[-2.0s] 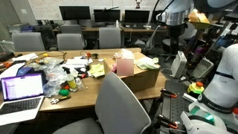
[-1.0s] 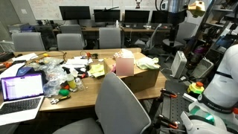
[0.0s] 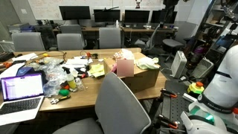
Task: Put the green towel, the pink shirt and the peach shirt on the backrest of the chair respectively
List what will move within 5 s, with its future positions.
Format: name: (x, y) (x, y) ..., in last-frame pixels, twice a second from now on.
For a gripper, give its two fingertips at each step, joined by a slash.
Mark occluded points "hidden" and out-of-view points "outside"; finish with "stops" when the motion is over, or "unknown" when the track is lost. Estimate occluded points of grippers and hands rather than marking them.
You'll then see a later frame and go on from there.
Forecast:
gripper: (166, 23)/(161, 27) (161, 24)/(155, 28) (154, 31)/(147, 34) (153, 41)/(147, 42) (152, 45)/(146, 47) (154, 50)/(147, 51) (153, 54)/(145, 55) (150, 55)/(143, 56) (149, 59)/(141, 60) (149, 63)/(142, 64) (151, 64)/(143, 65)

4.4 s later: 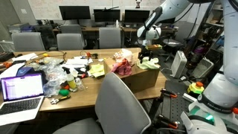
light green towel: (148, 63) (149, 64) (149, 64) (149, 64) (151, 61) (153, 58) (155, 55) (154, 49) (153, 44) (150, 45) (147, 46)
gripper: (149, 62)/(142, 63) (150, 64)/(143, 65) (150, 64)/(144, 65) (149, 64)/(147, 64) (150, 61)/(149, 62) (154, 55)/(153, 55) (157, 46)/(156, 47) (157, 37)/(157, 38) (154, 35)/(153, 36) (150, 36)/(150, 37) (148, 36)/(148, 37)

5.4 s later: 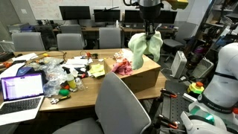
light green towel: (145, 47) (140, 51) (137, 56) (138, 62) (137, 64) (130, 63) (128, 63) (124, 84) (120, 100) stops
gripper: (148, 37)/(148, 38) (146, 39)/(146, 40) (140, 43)/(141, 44) (141, 47)/(142, 48) (140, 49)/(142, 50) (133, 47)/(135, 48) (132, 47)/(133, 48) (129, 45)/(137, 50) (127, 41)/(142, 51) (137, 35)/(145, 44) (142, 33)/(145, 42)

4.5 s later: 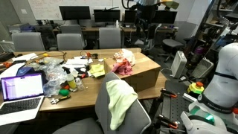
gripper: (138, 35)/(145, 44) (141, 33)/(145, 42) (138, 30)/(140, 39) (135, 31)/(136, 39) (129, 33)/(129, 40) (128, 37)/(127, 43) (125, 41)/(122, 47) (118, 48)/(116, 53) (120, 54)/(117, 58) (123, 54)/(120, 59) (123, 56)/(121, 61)

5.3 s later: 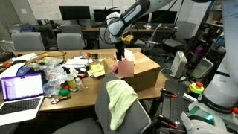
pink shirt: (122, 68) (122, 68) (122, 68) (123, 69) (123, 67) (123, 65) (125, 59) (127, 52) (128, 47) (127, 48) (125, 50)
gripper: (124, 58)/(122, 63) (124, 60)/(122, 65) (124, 60)/(122, 65) (126, 64)/(125, 67) (128, 66)/(128, 67) (128, 61)/(128, 61) (133, 49)/(132, 49) (136, 42)/(136, 42) (136, 38)/(135, 38) (133, 38)/(133, 39) (131, 40)/(131, 41)

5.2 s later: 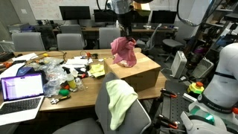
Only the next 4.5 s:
pink shirt: (124, 51) (122, 53) (120, 55) (119, 58) (119, 59) (119, 61) (118, 71) (118, 82) (118, 84) (118, 84)
gripper: (130, 40)/(130, 41) (128, 42)/(128, 42) (126, 43)/(126, 44) (125, 45)/(126, 46) (125, 47)/(125, 47) (124, 47)/(125, 48) (122, 44)/(127, 50) (122, 39)/(130, 49) (132, 33)/(136, 41) (136, 32)/(136, 38)

